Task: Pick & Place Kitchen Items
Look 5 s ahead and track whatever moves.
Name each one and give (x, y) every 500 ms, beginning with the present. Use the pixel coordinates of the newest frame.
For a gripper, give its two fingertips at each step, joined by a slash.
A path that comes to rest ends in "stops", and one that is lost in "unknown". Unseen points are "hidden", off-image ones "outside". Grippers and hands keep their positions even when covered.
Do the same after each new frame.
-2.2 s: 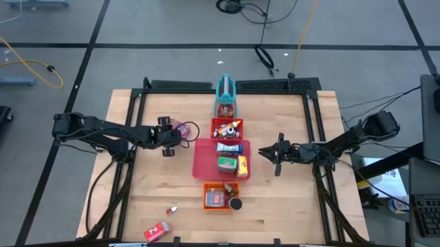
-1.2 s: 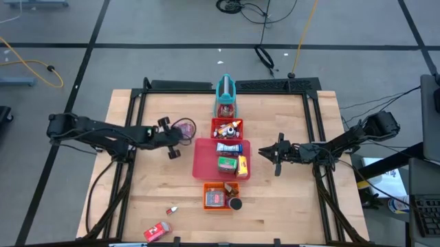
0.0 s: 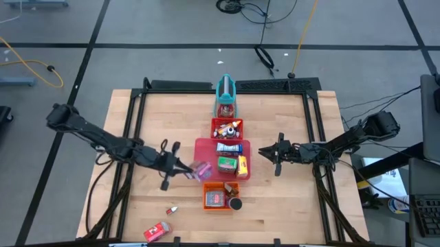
pink-purple packet: (198, 170) (208, 173) (208, 162) (211, 156) (213, 151) (215, 145) (216, 146) (217, 147) (217, 149) (212, 152) (211, 152)
robot's left gripper: (193, 171)/(193, 171) (202, 177)/(202, 177) (202, 164)/(202, 164) (198, 153)/(198, 153) (203, 153)/(203, 153) (210, 149)/(210, 150) (211, 147)/(212, 150) (212, 148)/(214, 153) (212, 149)/(214, 157) (205, 152)/(207, 161) (186, 181)/(184, 190)

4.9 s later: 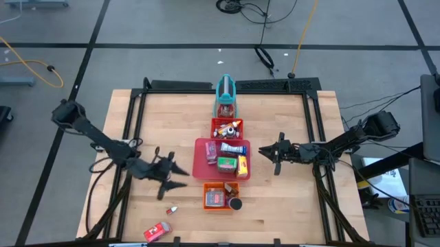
robot's left gripper: (190, 175)/(188, 185) (179, 184)/(178, 193) (172, 194)/(174, 202) (169, 199)/(173, 206) (171, 204)/(174, 209) (173, 208)/(174, 211) (173, 208)/(174, 212) (168, 207)/(169, 210) (174, 193)/(174, 194) (176, 171)/(176, 172) (188, 138)/(189, 139)

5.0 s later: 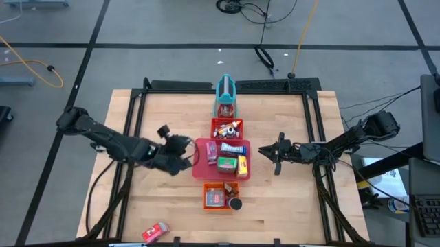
small red bottle with white cap: hidden hidden hidden (223, 116) (220, 119) (217, 125) stops
robot's left gripper: (188, 138)/(189, 139) (205, 122)/(206, 123) (221, 116)/(222, 118) (223, 114)/(224, 116) (223, 115)/(226, 119) (220, 118)/(223, 125) (203, 153)/(203, 161) (183, 194)/(180, 203) (171, 205)/(170, 213) (162, 217)/(163, 224) (150, 226)/(151, 232)

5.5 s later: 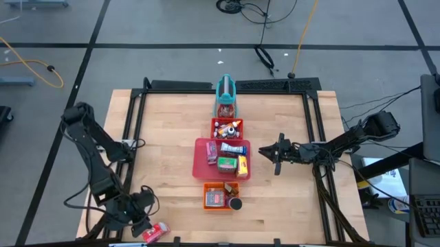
red carton: (155, 233) (156, 233) (156, 235) (161, 227) (175, 209) (188, 190) (193, 178) (198, 166) (201, 159) (206, 167) (208, 171)
robot's left gripper: (150, 221)/(151, 228) (151, 226)/(154, 233) (151, 231)/(152, 231) (157, 227)/(157, 227) (171, 210)/(171, 210) (184, 189)/(184, 189) (193, 172)/(193, 172) (195, 164)/(195, 164) (198, 157)/(198, 157) (200, 158)/(200, 161) (200, 156)/(200, 161)

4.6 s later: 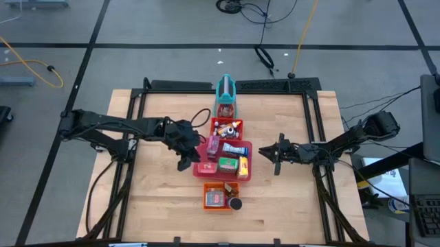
robot's left gripper: (200, 157)/(200, 161) (199, 155)/(199, 160) (184, 139)/(184, 145) (174, 148)/(174, 153) (169, 138)/(170, 144) (169, 132)/(170, 138) stops
robot's right gripper: (261, 152)/(261, 150) (261, 150)/(261, 149) (264, 148)/(265, 146) (273, 140)/(274, 138) (278, 138)/(278, 136) (276, 140)/(276, 138) (276, 138)/(277, 136) (277, 138)/(277, 136) (279, 128)/(279, 126) stops

